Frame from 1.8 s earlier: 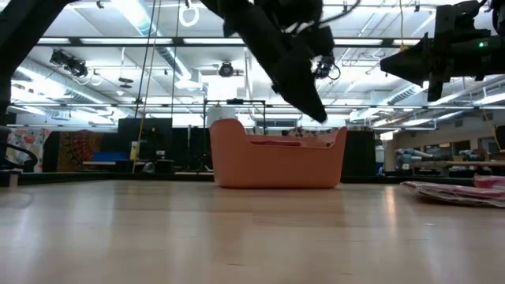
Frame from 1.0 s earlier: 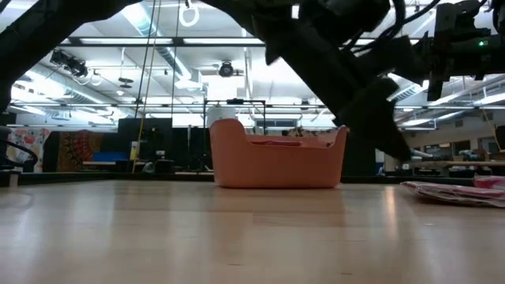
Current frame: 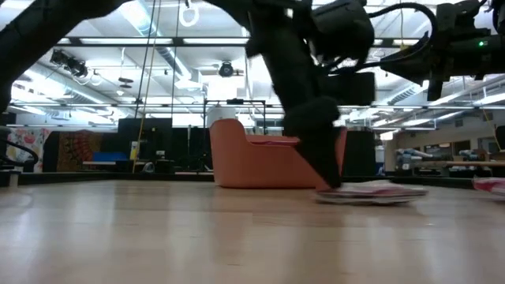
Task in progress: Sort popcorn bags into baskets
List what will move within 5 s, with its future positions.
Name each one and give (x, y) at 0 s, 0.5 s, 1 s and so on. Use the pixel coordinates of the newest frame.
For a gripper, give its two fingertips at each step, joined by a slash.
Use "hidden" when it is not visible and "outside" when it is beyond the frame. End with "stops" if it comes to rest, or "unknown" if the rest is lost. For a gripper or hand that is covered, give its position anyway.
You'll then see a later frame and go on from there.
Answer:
red wrapped popcorn bag: (371, 192) (350, 194) (353, 194) (357, 194) (359, 194) (360, 194) (363, 192) (362, 148) (303, 105) (286, 112) (283, 130)
robot's left gripper: (338, 188)/(339, 190) (306, 156)/(298, 161) (307, 180)/(286, 186) (328, 174)/(306, 185) (341, 172)/(318, 182) (346, 179)/(320, 188) (339, 195)/(319, 201) (328, 156)/(326, 157) (303, 81)/(303, 82) (253, 125)/(254, 125) (291, 111)/(293, 110)

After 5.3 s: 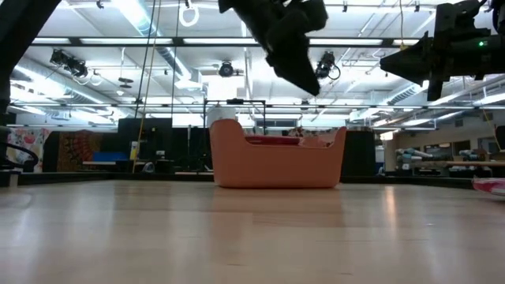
red wrapped popcorn bag: (496, 186) (496, 186) (496, 186) (496, 186) (496, 186) (496, 186) (496, 186) (469, 187) (402, 190) (335, 192) (295, 193)
robot's left gripper: (317, 96)/(318, 94) (314, 110)/(315, 109) (279, 104)/(278, 106) (237, 93)/(234, 95) (205, 79)/(202, 79) (199, 66)/(196, 63) (199, 66)/(196, 63) (199, 66)/(196, 64) (199, 65)/(197, 63) (210, 55)/(206, 51) (239, 91)/(237, 88)
robot's right gripper: (381, 62)/(382, 66) (381, 62)/(382, 66) (381, 62)/(381, 66) (381, 62)/(381, 66) (385, 26)/(384, 32) (372, 51)/(372, 57) (447, 90)/(446, 99) outside outside (325, 92)/(323, 101) (322, 45)/(319, 53)

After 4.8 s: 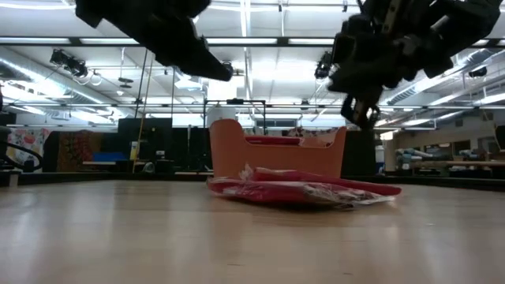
red wrapped popcorn bag: (319, 181) (319, 181) (319, 181) (319, 181) (318, 182) (314, 182) (298, 155) (289, 82) (283, 107) (278, 133) (278, 133)
red wrapped popcorn bag: (295, 193) (295, 193) (295, 193) (295, 193) (294, 194) (288, 193) (268, 191) stops
robot's left gripper: (230, 77)/(226, 73) (251, 102)/(251, 100) (274, 122)/(278, 122) (307, 147)/(312, 151) (314, 156)/(319, 162) (307, 182)/(309, 193) (294, 144)/(294, 145) (280, 70)/(281, 70) (263, 120)/(264, 121) (274, 117)/(264, 119) (237, 155)/(216, 165)
robot's right gripper: (334, 79)/(331, 88) (325, 22)/(321, 29) (345, 3)/(341, 9) (367, 27)/(363, 32) (381, 41)/(376, 46) stops

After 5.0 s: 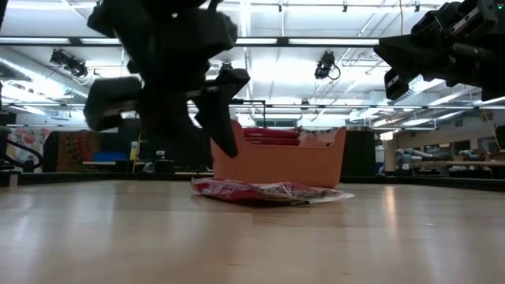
red wrapped popcorn bag: (268, 192) (269, 192) (281, 180) (296, 128) (275, 108) (273, 125) (272, 129) stops
robot's left gripper: (237, 155)/(216, 165) (227, 175)/(206, 188) (224, 198)/(215, 204) (266, 109)/(266, 109) (255, 110)/(255, 110) (254, 112)/(258, 113) (259, 113)/(259, 117) (254, 137)/(256, 138) (253, 122)/(255, 125) (268, 79)/(269, 78) (236, 71)/(237, 70)

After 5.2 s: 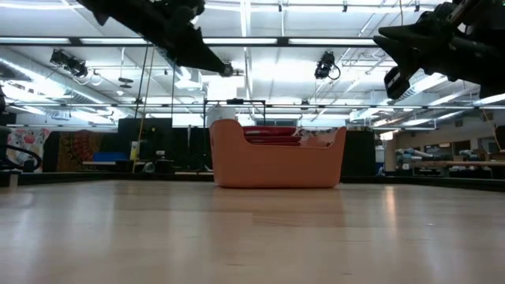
robot's left gripper: (226, 70)/(227, 69) (204, 75)/(205, 73) (181, 82)/(182, 80) (162, 81)/(162, 79) (146, 80)/(147, 78) (138, 81)/(136, 78) (133, 85)/(130, 82) (129, 80)/(126, 76) (130, 77)/(127, 73) stops
robot's right gripper: (379, 31)/(374, 38) (382, 27)/(377, 34) outside outside outside/(419, 4) (428, 43)/(421, 51) (434, 40)/(426, 48) stops

